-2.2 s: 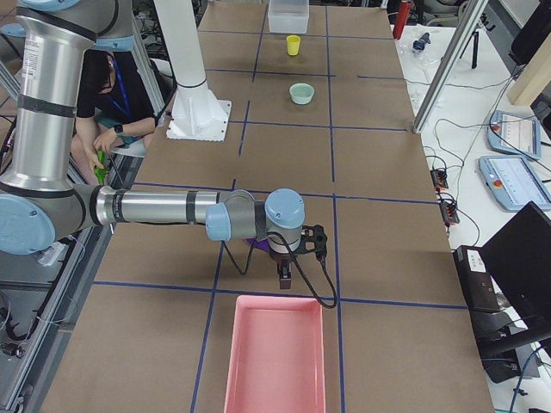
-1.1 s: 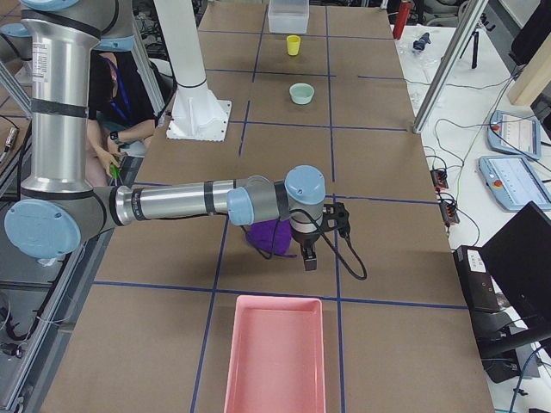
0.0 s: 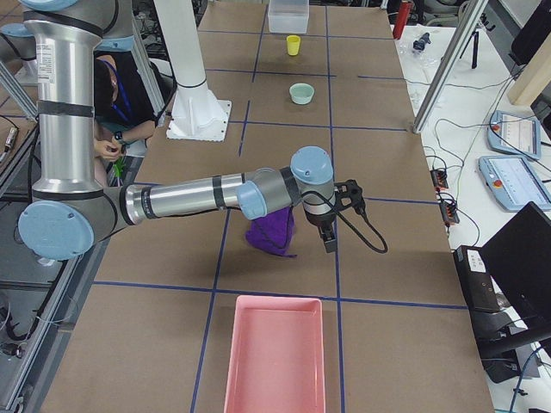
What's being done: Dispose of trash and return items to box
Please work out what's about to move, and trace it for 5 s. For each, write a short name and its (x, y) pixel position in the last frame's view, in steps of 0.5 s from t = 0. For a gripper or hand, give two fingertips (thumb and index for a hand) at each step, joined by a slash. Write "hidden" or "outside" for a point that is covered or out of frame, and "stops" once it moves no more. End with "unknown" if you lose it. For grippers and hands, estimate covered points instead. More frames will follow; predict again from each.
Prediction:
yellow cup: (294, 46) (294, 46) (293, 44) (293, 42) (292, 40) (296, 14) hidden hidden hidden (296, 16) (296, 20)
hand on the left: (120, 147)/(120, 155) (119, 138)/(125, 145) stops
robot's left gripper: (322, 11)/(316, 16) (306, 27)/(303, 33) (299, 35)/(297, 40) (296, 40)/(296, 40) (295, 30)/(295, 30) (301, 3)/(300, 3) outside outside (300, 5)/(300, 5) (299, 11)/(299, 12) (308, 3)/(302, 9)

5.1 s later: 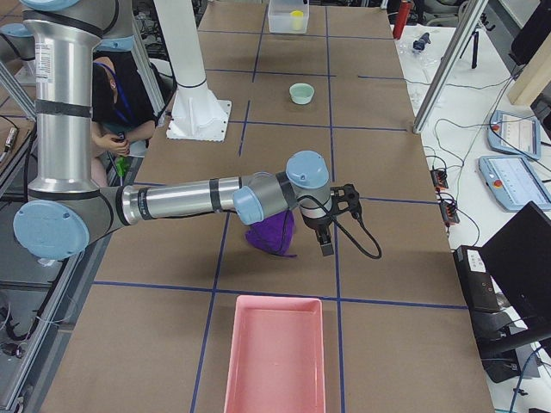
purple cloth: (271, 227) (271, 227) (271, 227) (271, 227) (271, 228) (273, 227) (279, 221) (285, 232) (288, 272) (292, 312) (289, 332)
hand on the left: (119, 137)/(127, 144) (119, 136)/(127, 144) (119, 136)/(127, 144) (120, 138)/(127, 144) outside outside outside (116, 140)/(123, 147) (112, 142)/(119, 149) (108, 143)/(114, 152) (107, 150)/(111, 159)
hand on the right: (117, 137)/(119, 145) (117, 137)/(119, 145) (117, 137)/(119, 145) (118, 137)/(120, 145) outside outside outside (116, 137)/(118, 146) (111, 138)/(114, 147) (107, 138)/(111, 148) (105, 142)/(111, 151)
robot's left gripper: (311, 1)/(305, 7) (322, 2)/(316, 8) (325, 12)/(320, 17) (327, 12)/(322, 17) stops
robot's right gripper: (320, 224)/(328, 251) (321, 205)/(327, 230) (310, 187)/(318, 209) (296, 206)/(301, 226) (294, 216)/(297, 230) (294, 222)/(294, 223) (293, 199)/(293, 200) (298, 196)/(298, 196) (305, 225)/(305, 226) (311, 280)/(311, 281) (299, 292)/(303, 301)

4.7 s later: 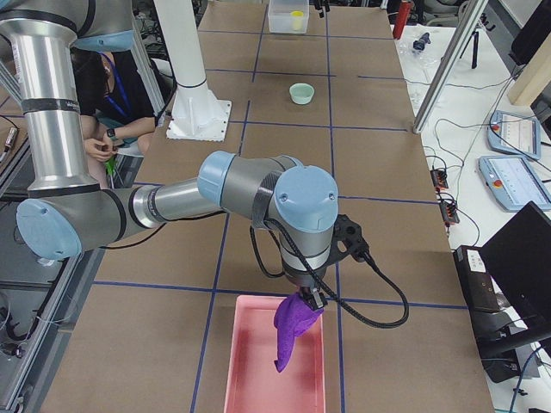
pale green bowl: (301, 94) (301, 94) (301, 94) (301, 94) (301, 92) (301, 89) (304, 61) (308, 25) (301, 13) (294, 7) (292, 3)
purple cloth: (294, 326) (287, 335) (280, 345) stops
hand on the left: (107, 144)/(113, 153) (108, 153)/(110, 162) (108, 162)/(107, 170) (110, 166)/(106, 174) (111, 167)/(106, 173) (110, 165)/(104, 170) (104, 161)/(97, 167) (96, 156)/(89, 165) stops
hand on the right: (105, 139)/(110, 149) (105, 144)/(111, 152) (104, 149)/(113, 156) (108, 155)/(119, 165) (112, 158)/(124, 169) (113, 155)/(127, 165) (107, 150)/(116, 160) (99, 144)/(102, 153) stops
robot's left gripper: (327, 15)/(321, 20) (327, 20)/(322, 25) (320, 45)/(319, 50) (301, 78)/(302, 82) (299, 87)/(300, 90) (299, 83)/(299, 83) (305, 56)/(305, 56) (312, 18)/(312, 18) outside (291, 6)/(291, 6) outside/(288, 0)
robot's right gripper: (305, 293)/(305, 294) (302, 282)/(310, 300) (311, 259)/(324, 292) (311, 259)/(324, 292) (307, 262)/(320, 294) (304, 263)/(317, 295) (302, 263)/(315, 296) (302, 263)/(315, 296) (302, 263)/(315, 295) (303, 261)/(316, 293) (303, 259)/(317, 290)

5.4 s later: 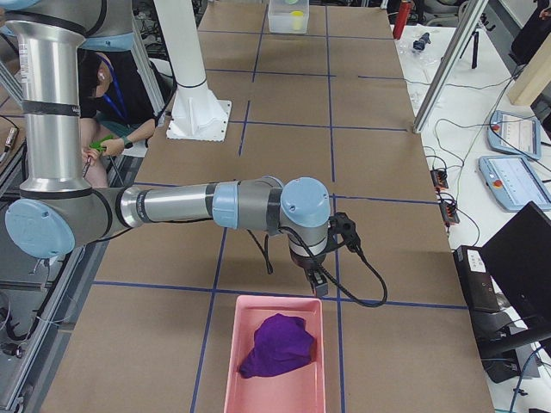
pale green bowl: (290, 0) (289, 5) (289, 9) stops
robot's left gripper: outside outside outside outside outside outside (290, 10)/(287, 15) outside/(290, 3) outside stops
robot's right gripper: (303, 258)/(317, 290) (305, 258)/(319, 289) (304, 258)/(319, 289) (306, 256)/(319, 287) (311, 243)/(320, 273) (311, 237)/(316, 268) (305, 239)/(309, 269) stops

